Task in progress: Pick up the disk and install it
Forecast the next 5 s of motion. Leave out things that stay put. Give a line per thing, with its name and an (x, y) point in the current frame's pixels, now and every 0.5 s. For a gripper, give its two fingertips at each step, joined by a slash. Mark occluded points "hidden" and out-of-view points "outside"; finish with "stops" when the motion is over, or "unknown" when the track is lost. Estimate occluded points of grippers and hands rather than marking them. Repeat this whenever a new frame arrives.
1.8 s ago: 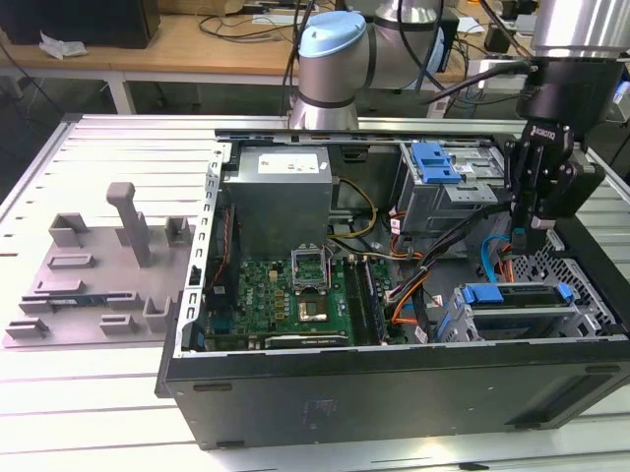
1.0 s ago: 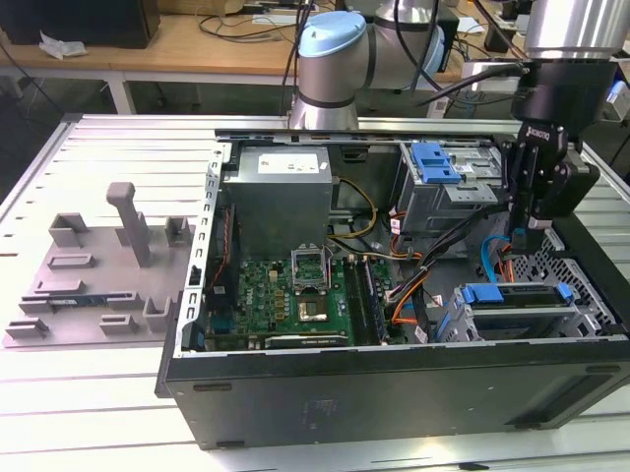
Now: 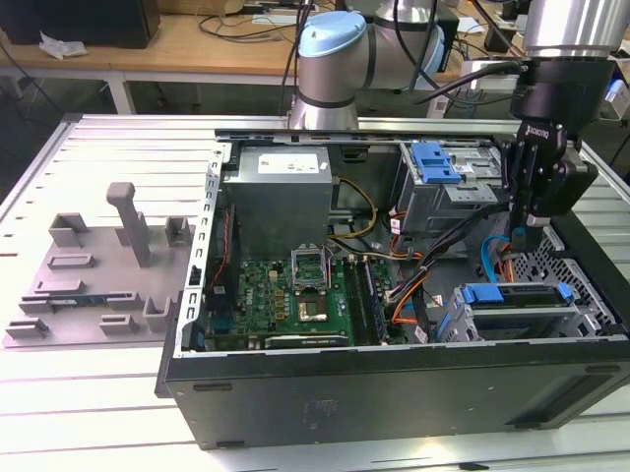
black power plug with orange wires: (518, 249) (517, 249) (518, 249) (520, 249) (523, 252) (525, 255) (521, 251) (517, 244) (520, 244) (527, 252) (533, 258)
gripper: (518, 236)/(528, 245) (521, 239)/(524, 242) (521, 240)/(524, 242) (524, 241)/(527, 243) (531, 246)/(534, 248) (531, 248)/(534, 251) (524, 242)/(527, 245) (523, 233)/(526, 237) (525, 230)/(528, 234) (537, 246)/(540, 250) (540, 252)/(543, 257)

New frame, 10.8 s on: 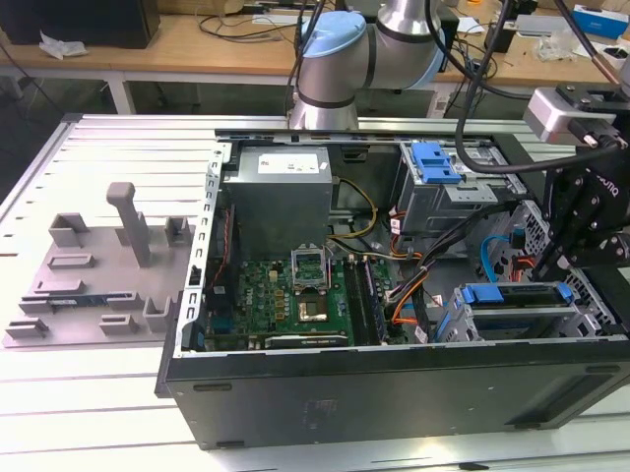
black power plug with orange wires: (539, 269) (539, 271) (539, 273) (538, 274) (538, 275) (537, 277) (536, 279) stops
gripper: (548, 269)/(551, 275) (547, 270)/(550, 276) (546, 272)/(549, 277) (545, 273)/(548, 278) (545, 274)/(548, 279) (544, 275)/(547, 281) (543, 277)/(546, 283) (541, 279)/(544, 285) (538, 274)/(547, 291) (545, 258)/(557, 278) (548, 253)/(560, 274)

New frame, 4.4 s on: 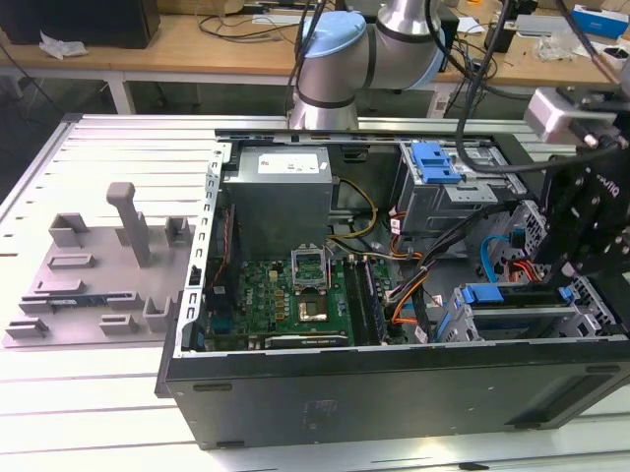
gripper: (544, 261)/(556, 281) (548, 253)/(560, 274) (548, 253)/(560, 274) (548, 253)/(560, 274) (548, 253)/(560, 274) (550, 251)/(563, 270) (551, 244)/(567, 259) (557, 245)/(574, 258) (545, 230)/(562, 241) (529, 227)/(544, 237) (520, 228)/(535, 238)

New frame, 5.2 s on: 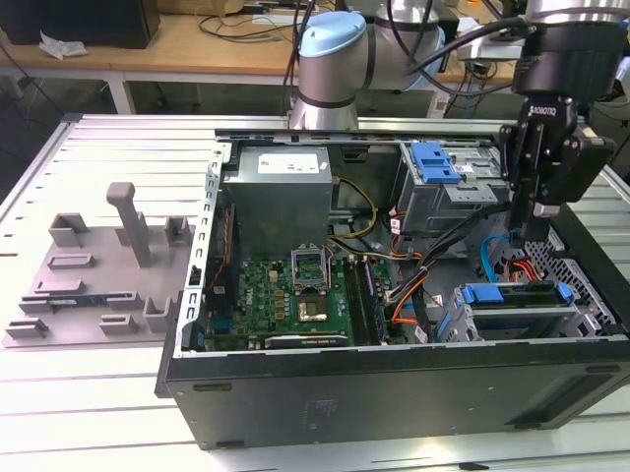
gripper: (519, 229)/(534, 238) (515, 230)/(528, 239) (513, 229)/(526, 238) (511, 228)/(524, 236) (510, 229)/(522, 237) (510, 230)/(522, 237) (513, 232)/(522, 237) (515, 233)/(521, 237) (518, 234)/(521, 236) (518, 235)/(521, 237) (524, 242)/(527, 244)

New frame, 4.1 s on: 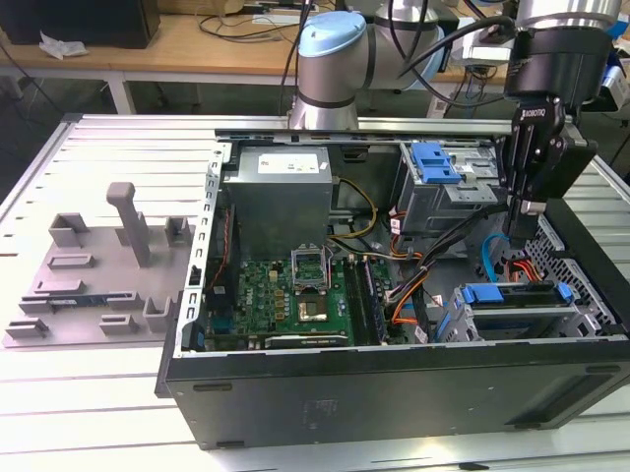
gripper: (518, 234)/(521, 236) (519, 236)/(522, 238) (524, 244)/(528, 245) (520, 245)/(523, 247) (517, 246)/(520, 249) (519, 254)/(522, 257) (515, 249)/(518, 253) (515, 245)/(517, 249) (516, 247)/(518, 251) (517, 250)/(519, 254) (519, 253)/(522, 258)

